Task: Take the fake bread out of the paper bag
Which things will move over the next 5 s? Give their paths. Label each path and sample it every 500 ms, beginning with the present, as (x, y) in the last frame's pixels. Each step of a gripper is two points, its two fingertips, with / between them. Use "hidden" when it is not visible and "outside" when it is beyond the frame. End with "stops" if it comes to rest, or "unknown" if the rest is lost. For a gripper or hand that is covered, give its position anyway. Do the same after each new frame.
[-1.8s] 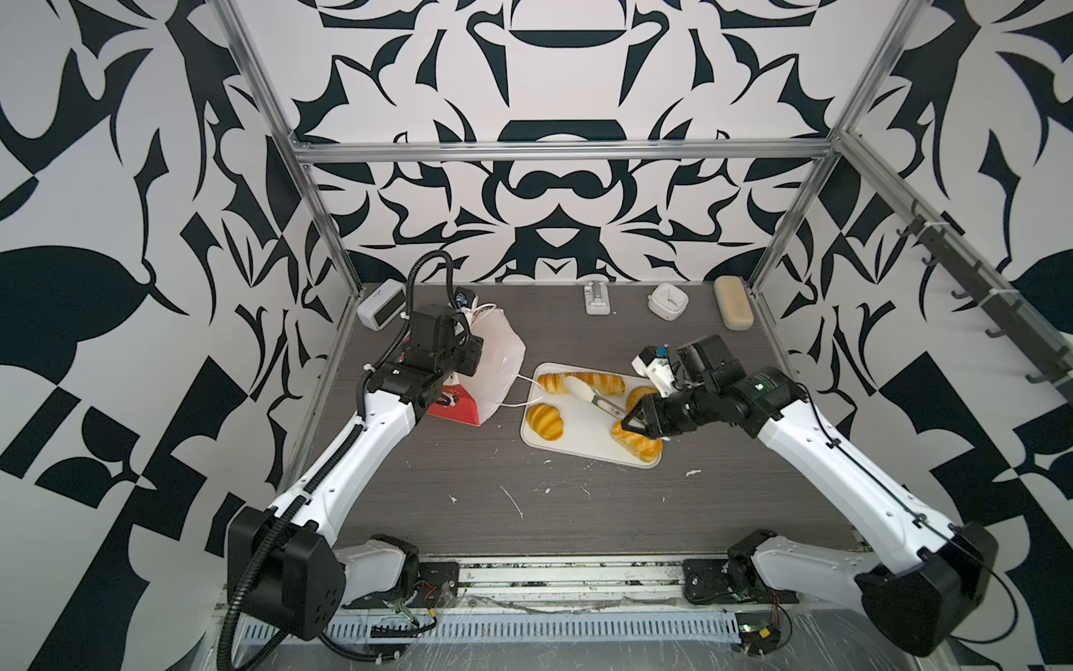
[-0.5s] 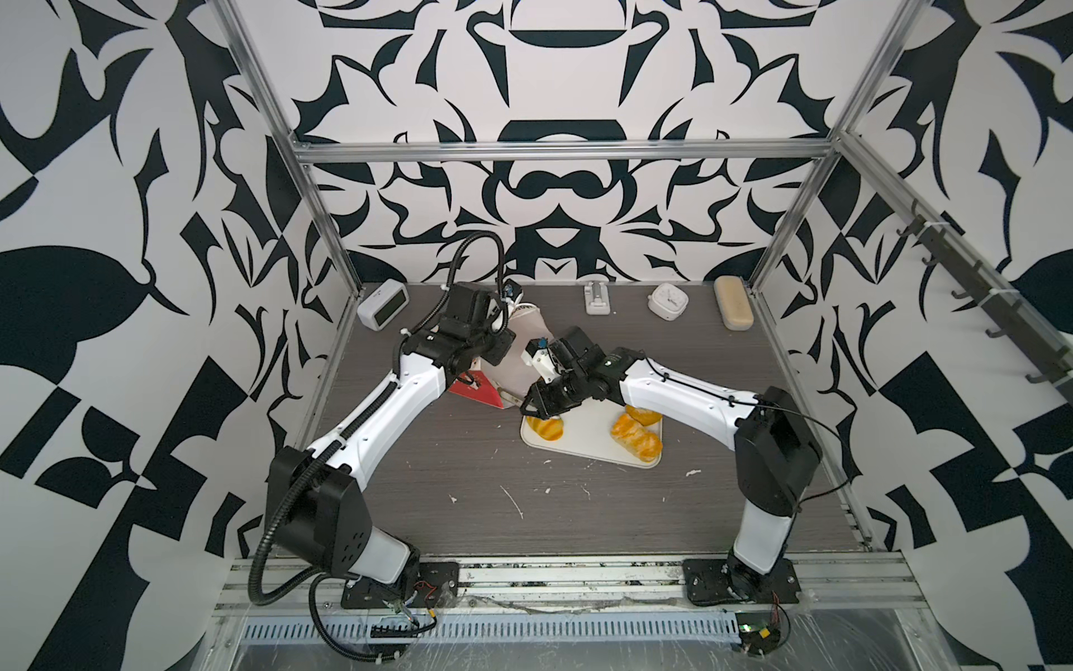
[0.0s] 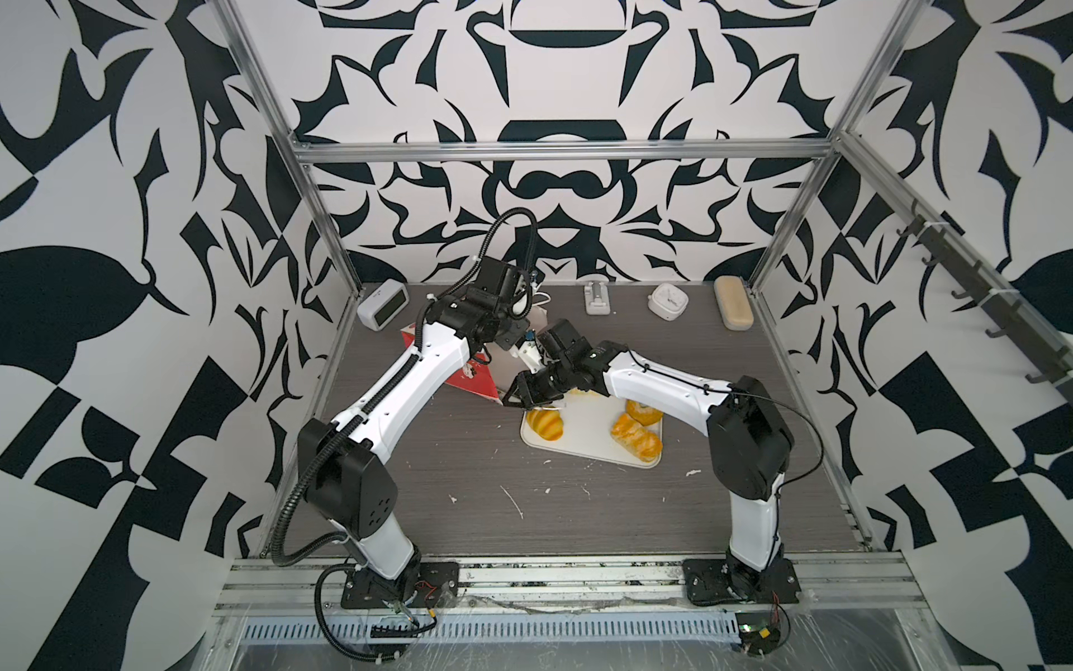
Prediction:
white-tipped metal tongs: (493, 386) (490, 381) (493, 388) (513, 384) (520, 382) (513, 381) (498, 381) (499, 381) (510, 384) (526, 388) (536, 388)
robot's left gripper: (510, 317)/(510, 317) (525, 304)/(525, 304) (509, 327)/(510, 328) (499, 353)/(499, 354) (503, 360)/(503, 361) stops
robot's right gripper: (503, 404)/(510, 402) (495, 399)/(502, 398) (507, 407)/(514, 407) (528, 401)/(535, 399) (534, 401)/(546, 396) (528, 401)/(541, 396) (511, 396)/(523, 393) (510, 396)/(518, 394) (533, 390)/(540, 389) (551, 400)/(559, 399) (558, 406)/(570, 404)

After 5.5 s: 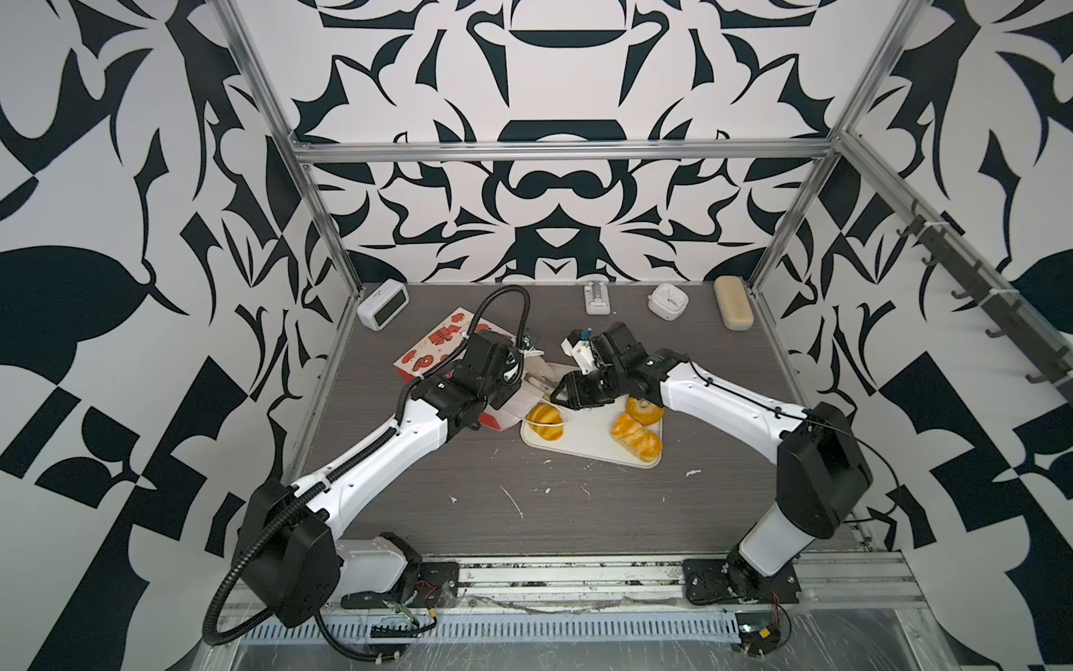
red and white paper bag: (468, 367) (468, 367) (465, 366) (454, 357) (473, 356) stops
large fake croissant: hidden hidden hidden (536, 376) (607, 376) (604, 399) (598, 402) (597, 406) (592, 414) (585, 418) (582, 419)
white-tipped metal tongs: (535, 381) (530, 378) (533, 379) (578, 399) (644, 404) (635, 419) (617, 425) (605, 436) (588, 453) (597, 453) (599, 453)
robot's left gripper: (502, 365)/(502, 366) (503, 365)/(503, 365) (503, 365)/(504, 366) (481, 340)/(482, 341) (471, 324)/(471, 324) stops
robot's right gripper: (551, 400)/(563, 399) (540, 393)/(552, 393) (544, 394)/(551, 394) (595, 419)/(603, 417) (662, 430)/(671, 426) (661, 442)/(669, 434) (649, 447)/(657, 438) (644, 458)/(651, 449) (630, 471)/(637, 462) (620, 484)/(633, 471) (616, 482)/(632, 470)

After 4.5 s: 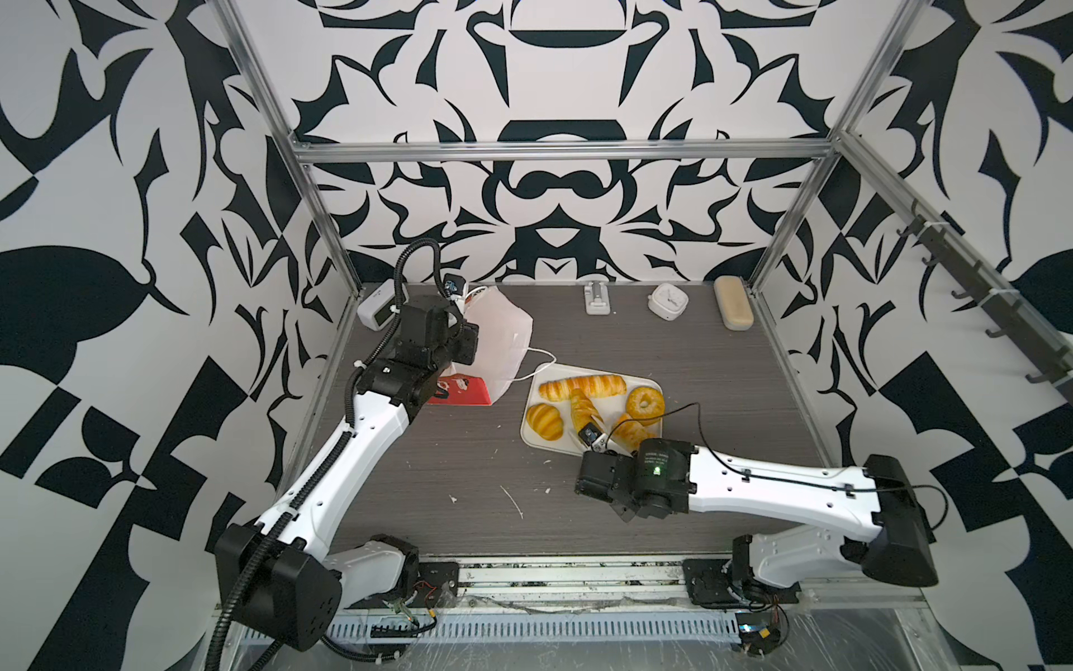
red and white paper bag: (476, 349) (477, 349) (477, 349) (478, 349) (479, 347) (479, 346) (482, 343) (499, 324) (506, 326) (509, 332) (512, 339)
white-tipped metal tongs: (597, 453) (599, 453) (602, 453) (604, 452) (604, 445) (605, 438) (617, 435) (655, 401) (673, 401) (686, 410) (700, 419)
robot's left gripper: (463, 322)/(464, 322) (464, 322)/(464, 322) (465, 321)/(466, 321) (465, 321)/(466, 321) (465, 321)/(466, 322) (465, 323)/(465, 323) (466, 323)/(466, 323) (473, 304)/(473, 304) (480, 296)/(481, 296) (483, 300)/(483, 300) (487, 311)/(488, 311)
robot's right gripper: (620, 484)/(633, 471) (616, 482)/(632, 470) (621, 481)/(639, 470) (620, 477)/(633, 468) (627, 471)/(638, 462) (635, 466)/(644, 455) (634, 458)/(649, 444) (669, 425)/(685, 419) (697, 420)/(714, 420) (704, 431)/(728, 435) (698, 418)/(735, 427)

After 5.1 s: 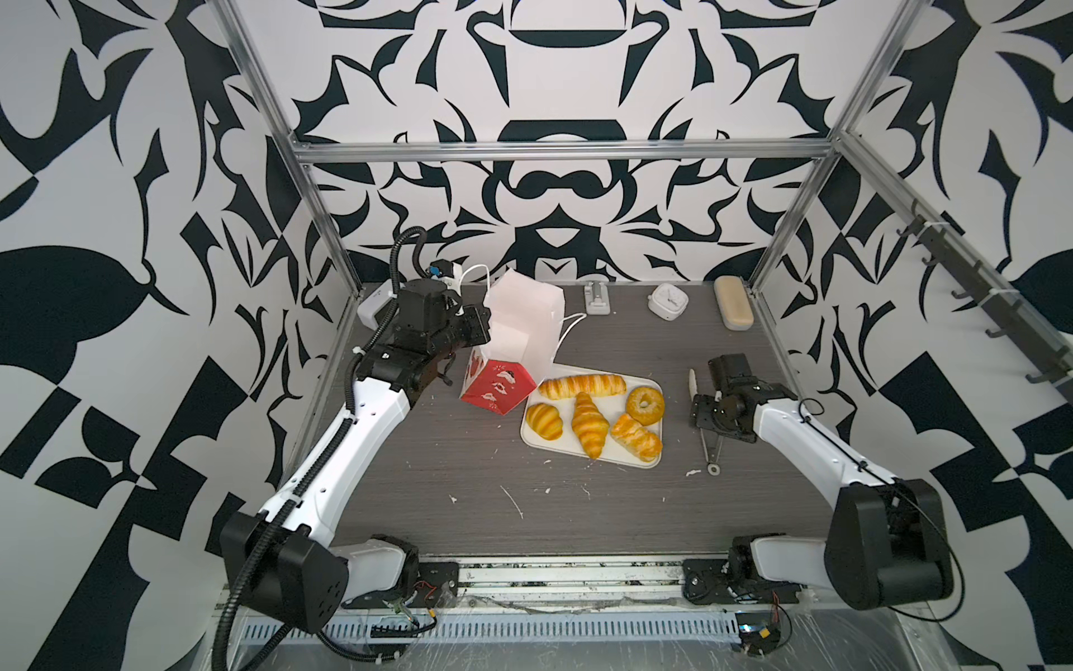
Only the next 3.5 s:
red and white paper bag: (513, 341) (498, 342) (488, 346) stops
robot's left gripper: (488, 312)/(488, 312) (465, 312)/(469, 311) (437, 310)/(473, 296) (348, 320)/(404, 307) (348, 404)/(398, 388) (376, 407)/(418, 395) (378, 387)/(419, 376) (378, 386)/(419, 375)
robot's right gripper: (698, 419)/(735, 428) (693, 420)/(730, 430) (693, 420)/(729, 429) (701, 402)/(738, 412) (690, 380)/(732, 389) (692, 382)/(734, 389) (700, 385)/(741, 391) (689, 389)/(728, 394)

